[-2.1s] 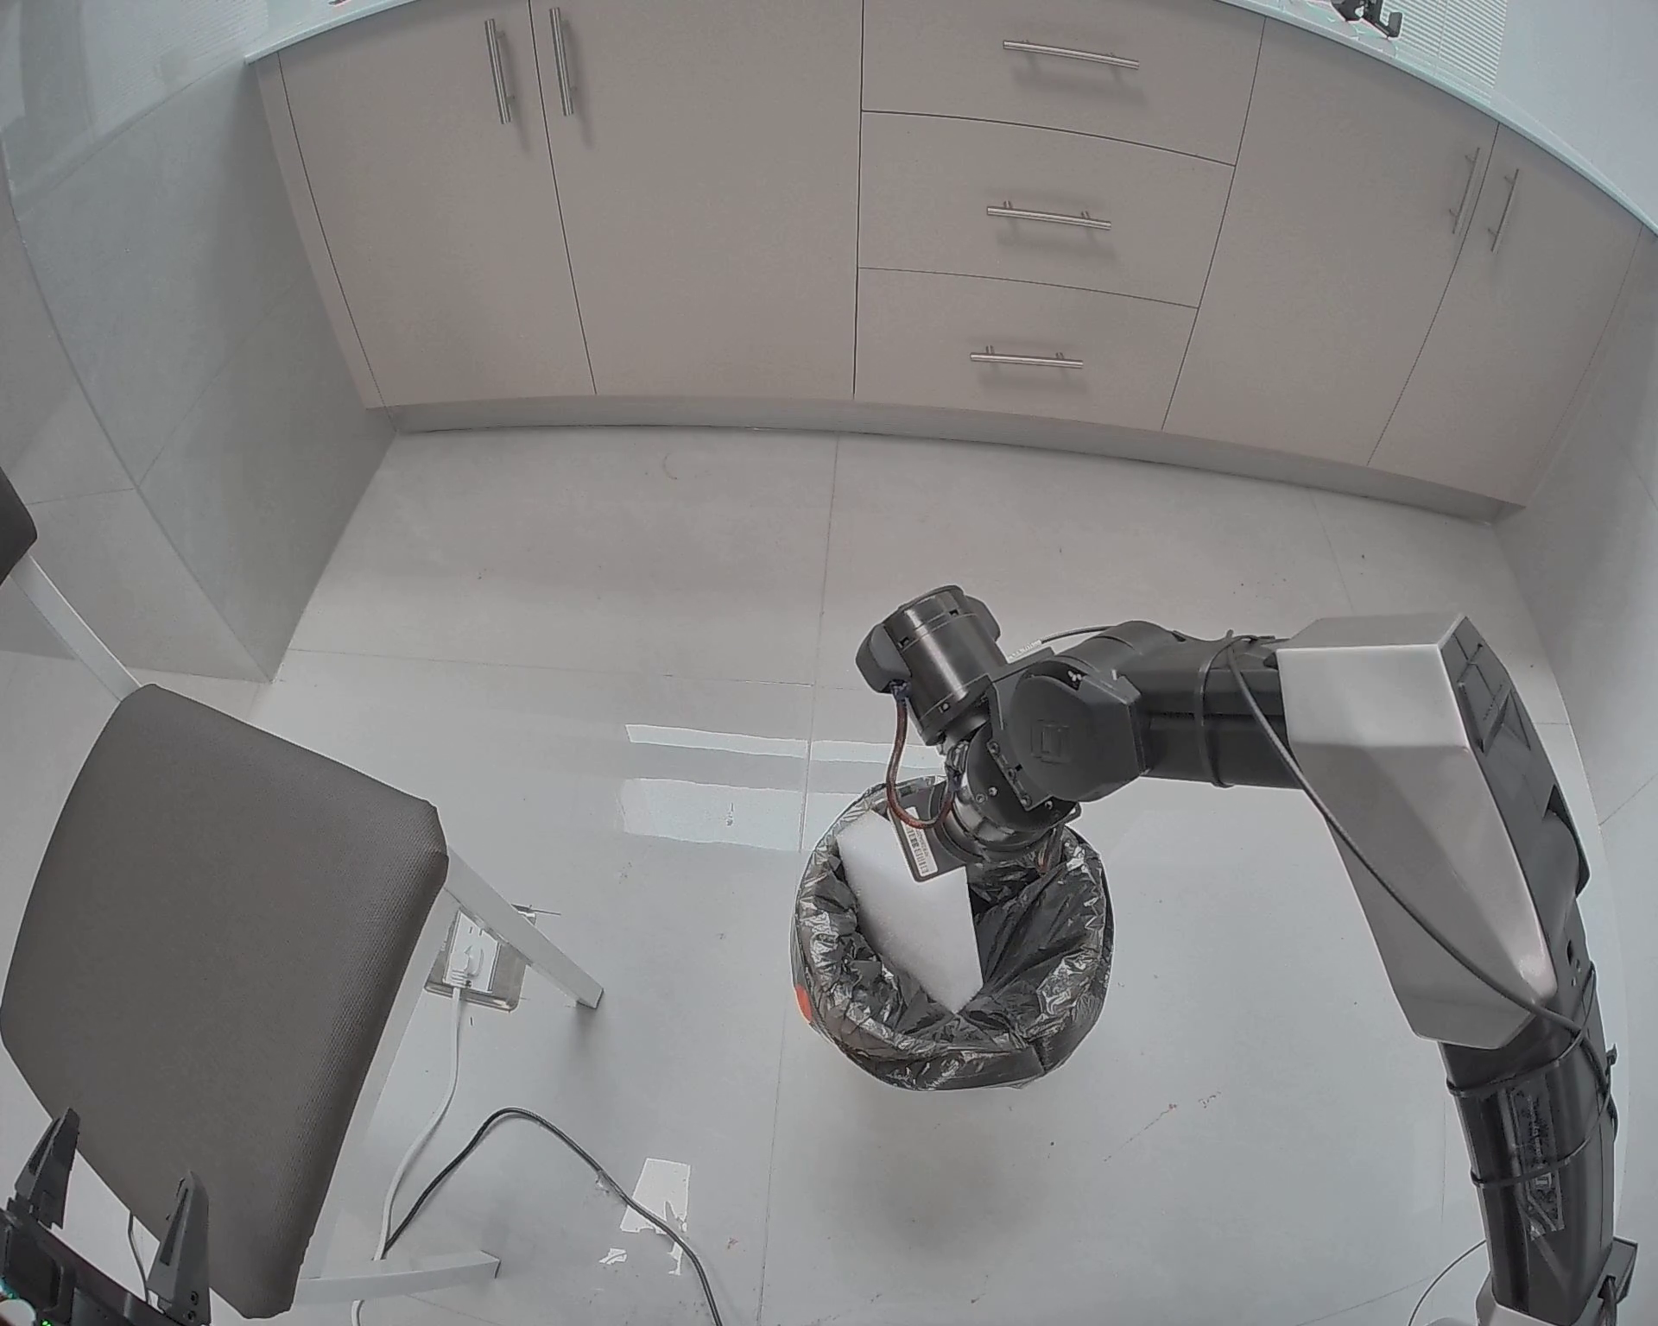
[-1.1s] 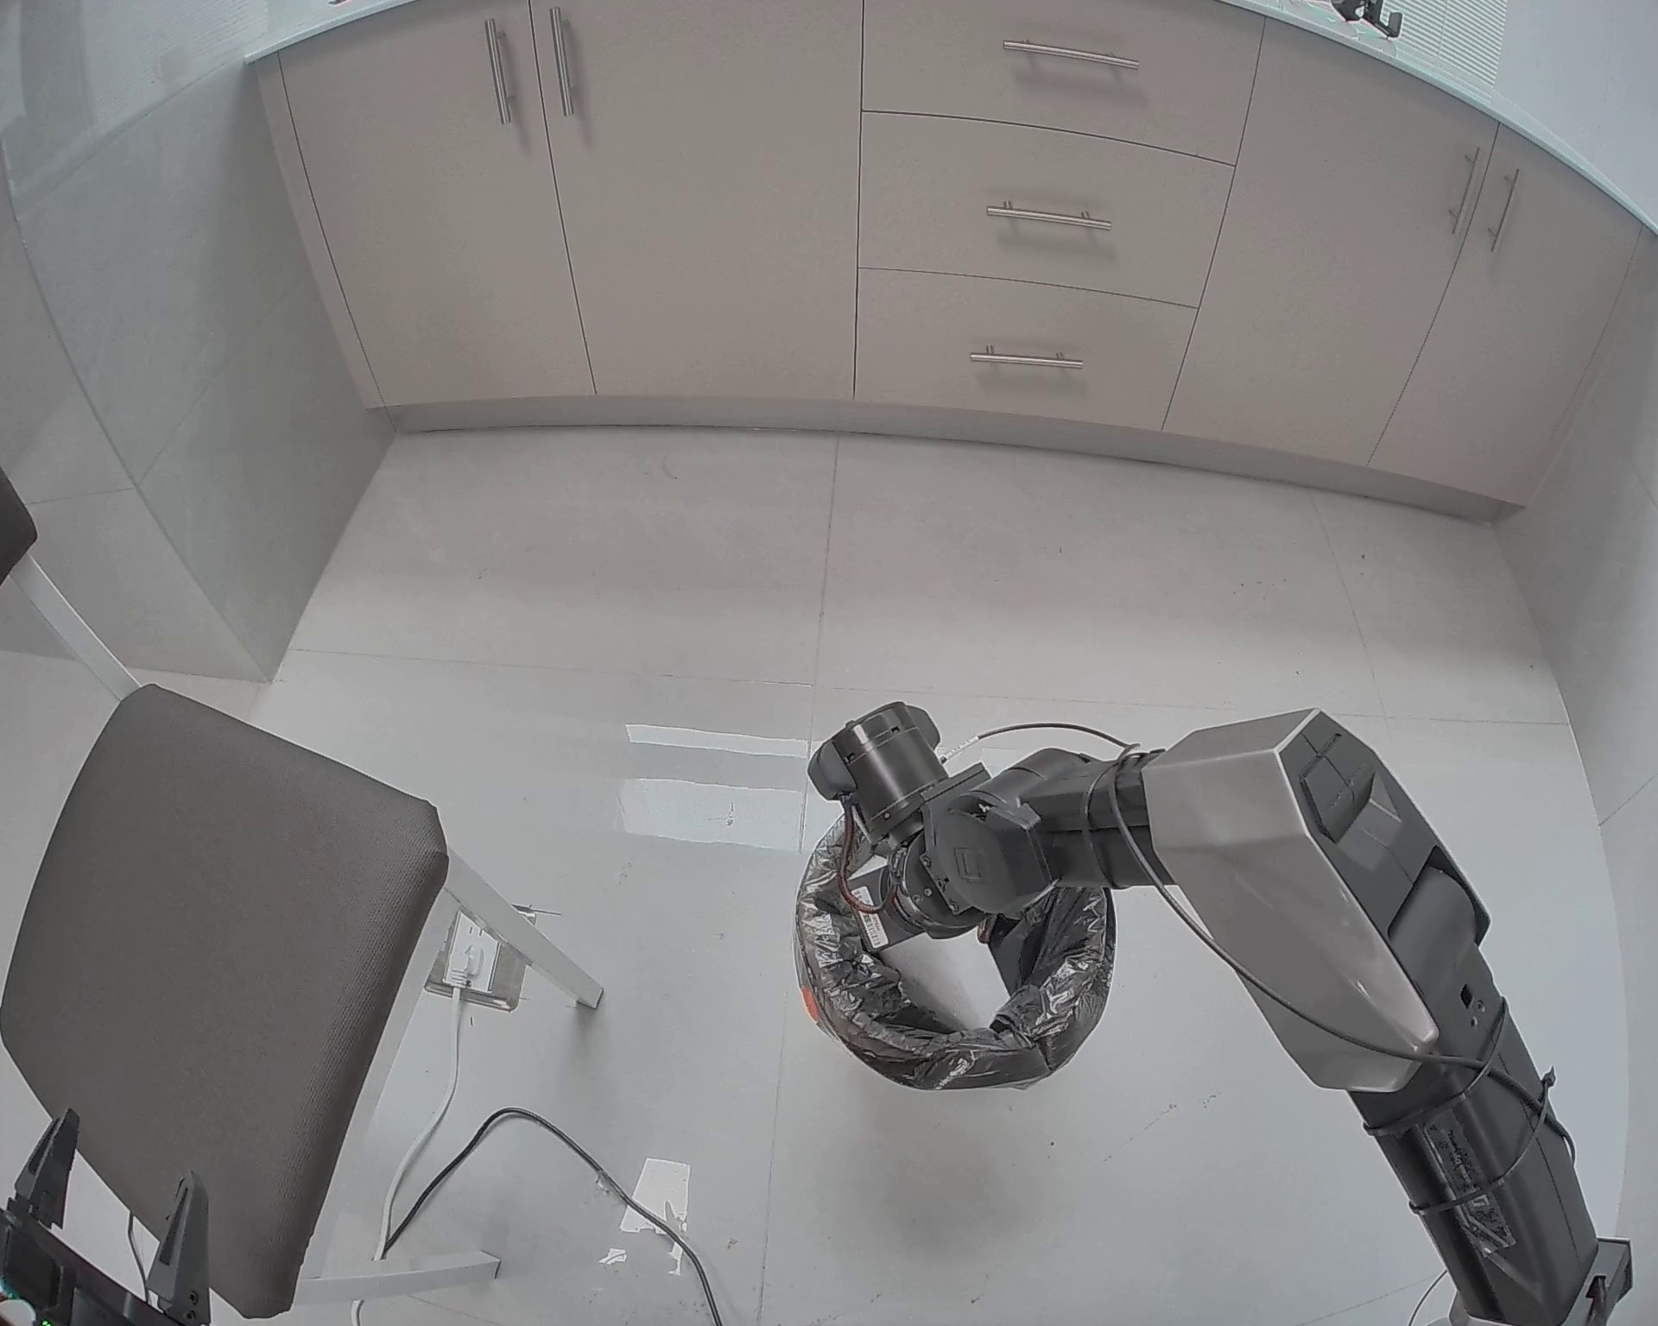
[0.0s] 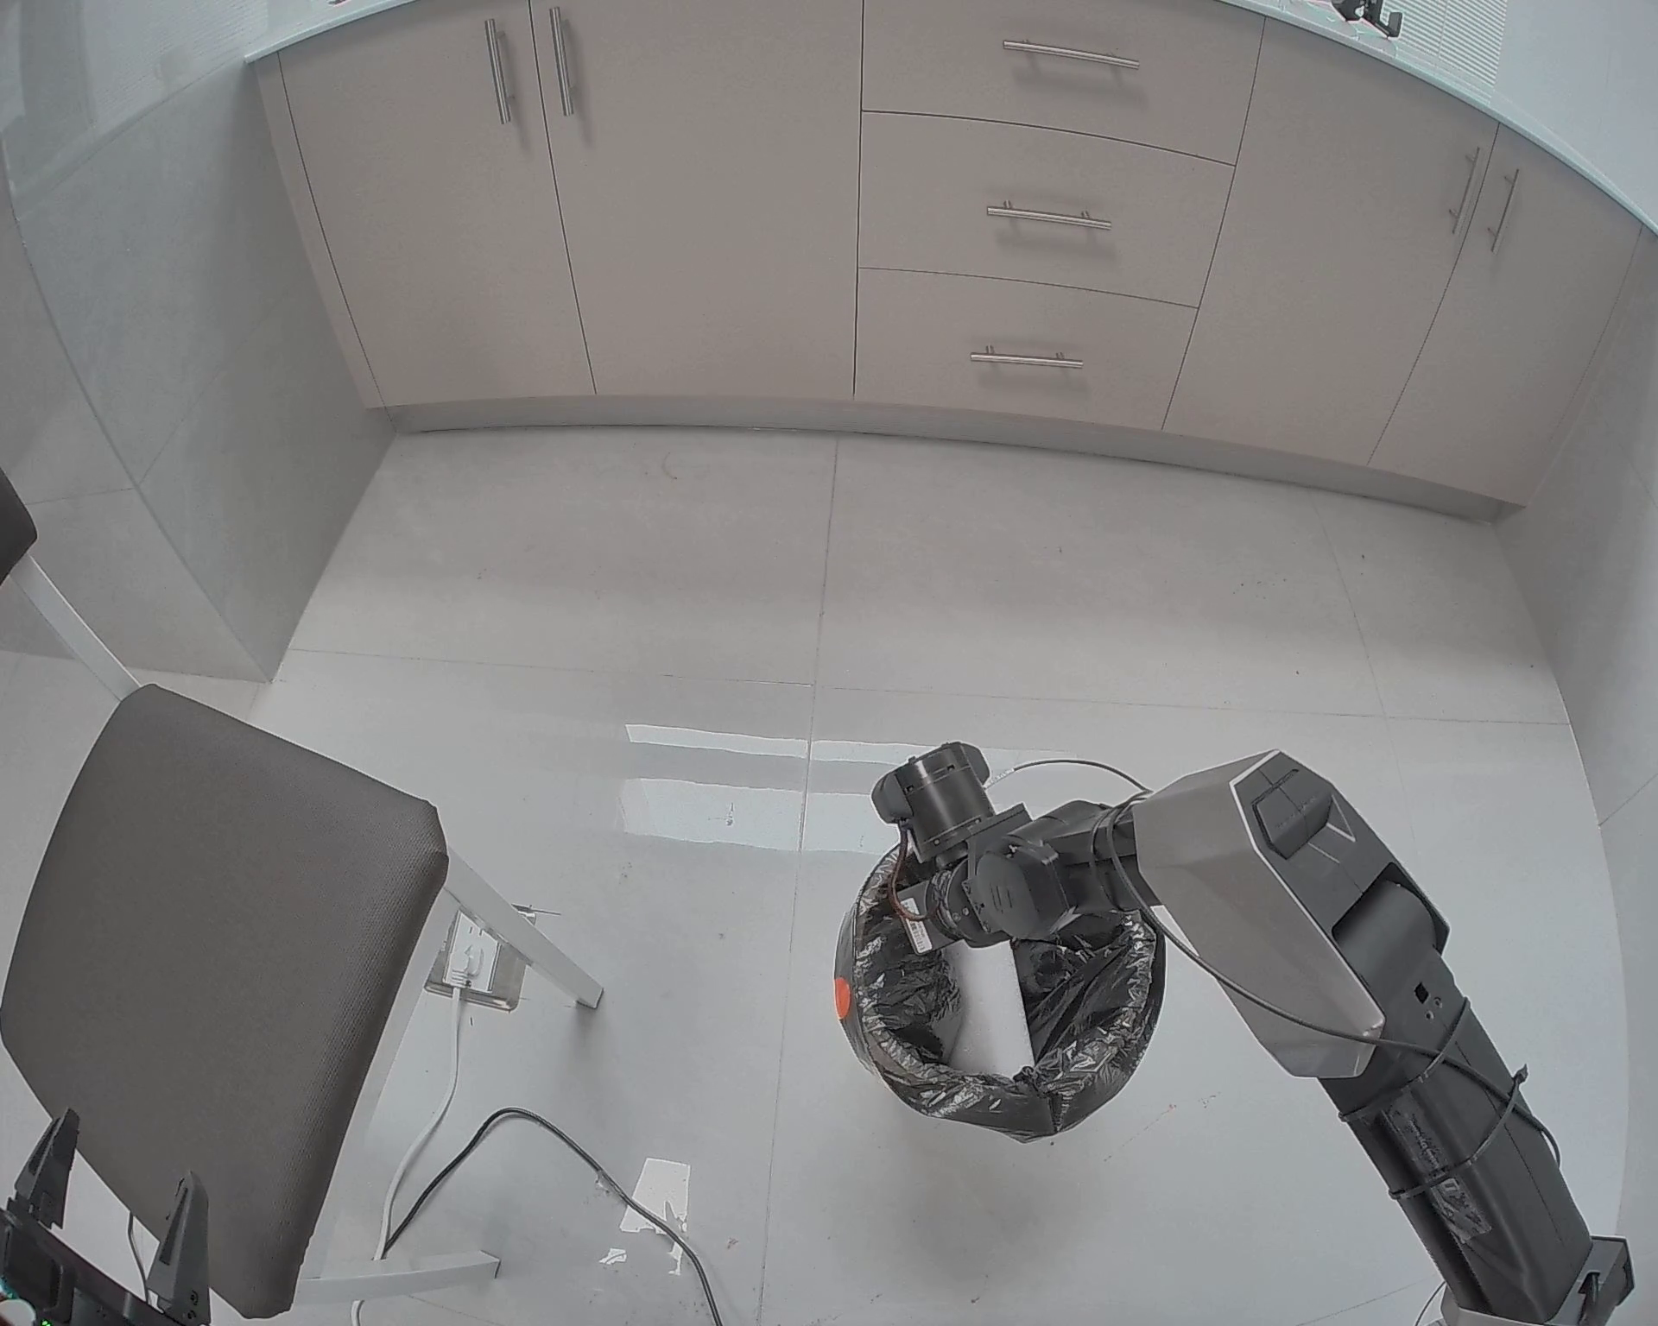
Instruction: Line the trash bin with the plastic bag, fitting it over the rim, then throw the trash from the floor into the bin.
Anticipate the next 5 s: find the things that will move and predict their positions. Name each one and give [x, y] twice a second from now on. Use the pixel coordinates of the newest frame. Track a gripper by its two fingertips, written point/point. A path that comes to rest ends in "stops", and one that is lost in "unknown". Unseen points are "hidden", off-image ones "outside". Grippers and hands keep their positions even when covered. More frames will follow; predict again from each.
robot's right gripper: [963, 899]/[967, 897] [987, 926]/[992, 923] [1004, 1024]/[1009, 1021] [982, 1050]/[986, 1047] [976, 1081]/[981, 1077] [986, 1105]/[990, 1102] [991, 1129]/[995, 1125] [990, 1127]/[994, 1123] [985, 1090]/[990, 1086] [1093, 985]/[1100, 981] [915, 955]/[921, 952]

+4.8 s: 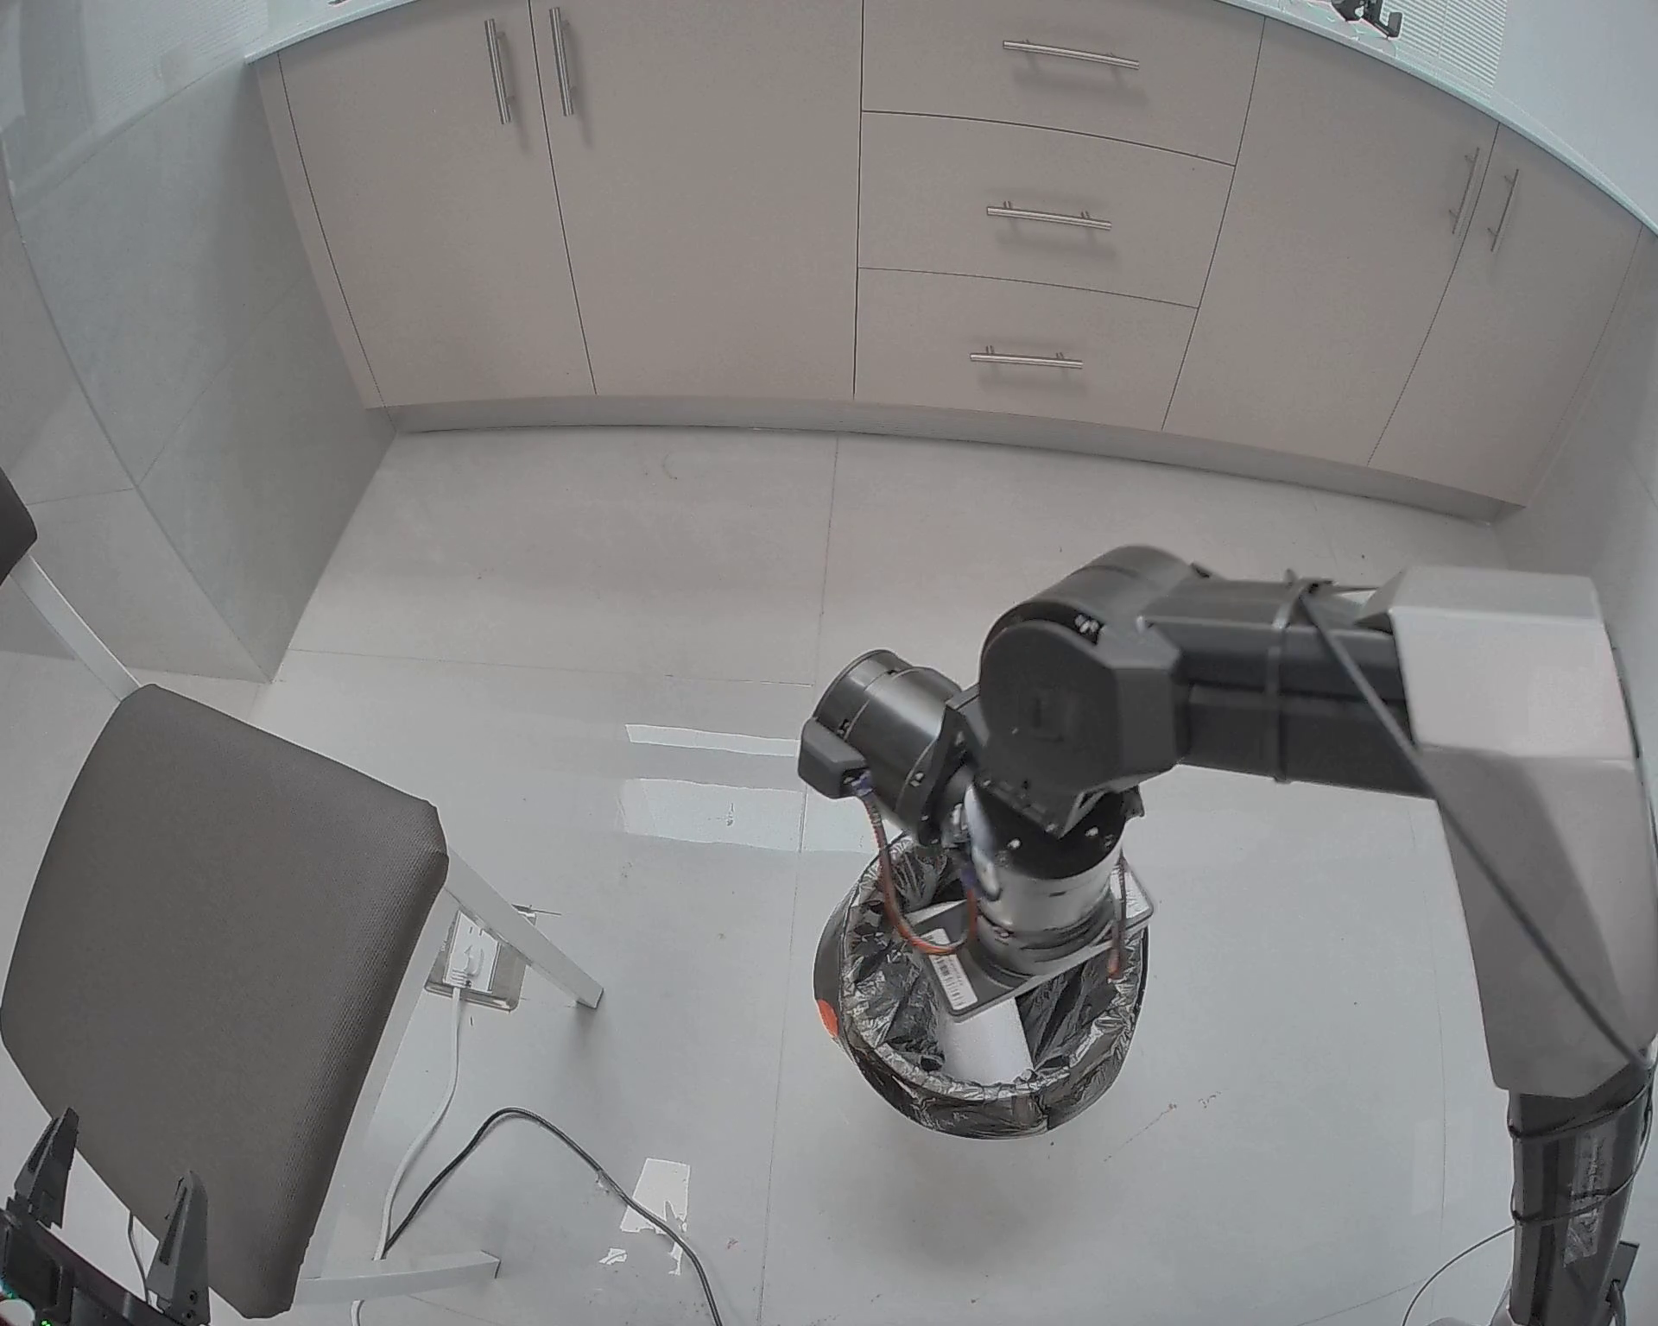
robot's right gripper: [1029, 970]/[1036, 967] [817, 950]/[822, 947] [828, 948]/[833, 945] [848, 953]/[853, 949] [852, 968]/[856, 964] [846, 981]/[850, 977] [834, 977]/[839, 974] [827, 984]/[832, 981] [819, 1000]/[824, 997] [824, 1015]/[828, 1012] [791, 1012]/[795, 1008]

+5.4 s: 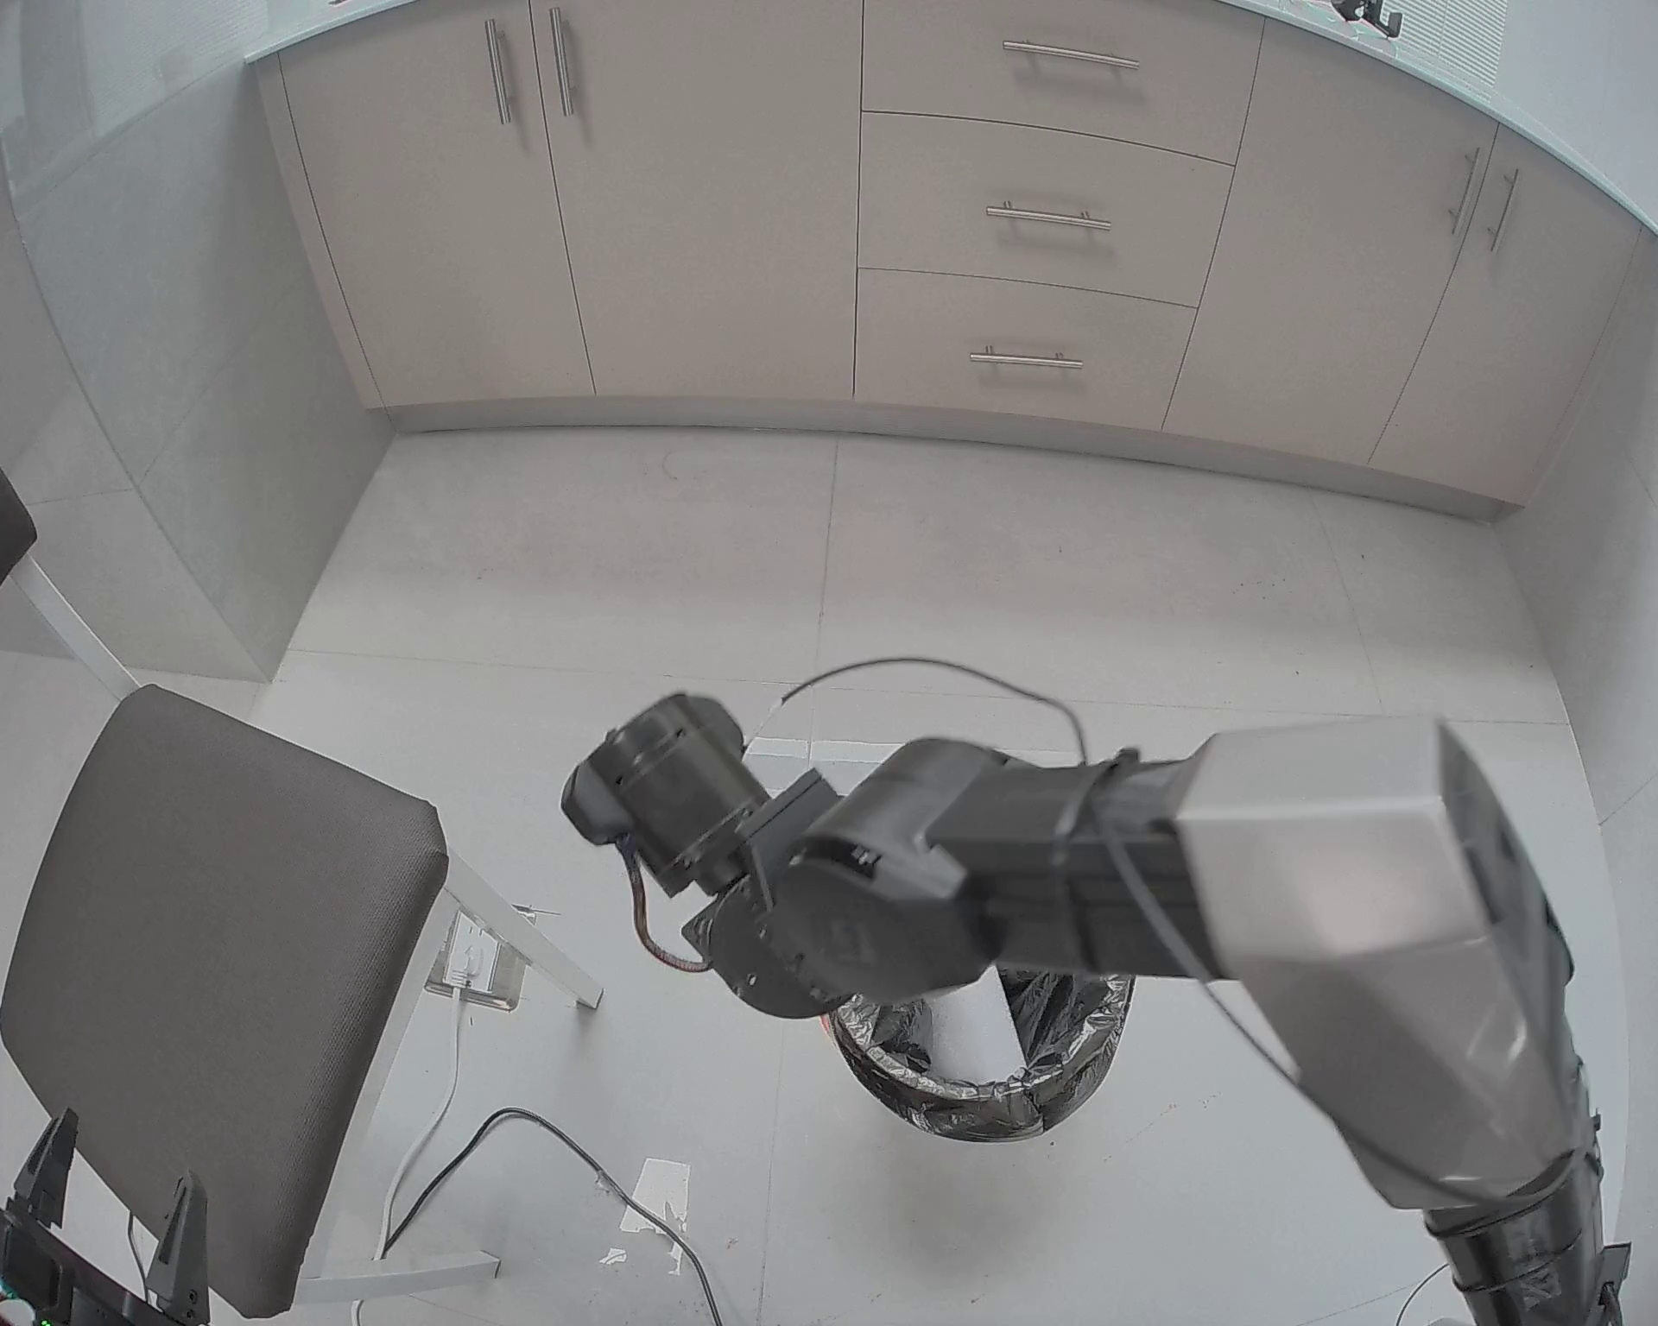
robot's left gripper: [76, 1119]/[194, 1177] [78, 1119]/[194, 1179] [126, 1146]/[132, 1149] stops
robot's right gripper: [798, 881]/[803, 877] [1085, 639]/[1092, 631] [1638, 579]/[1642, 573] outside outside outside [1641, 1053]/[1645, 1050] [1594, 1091]/[1597, 1088] stops

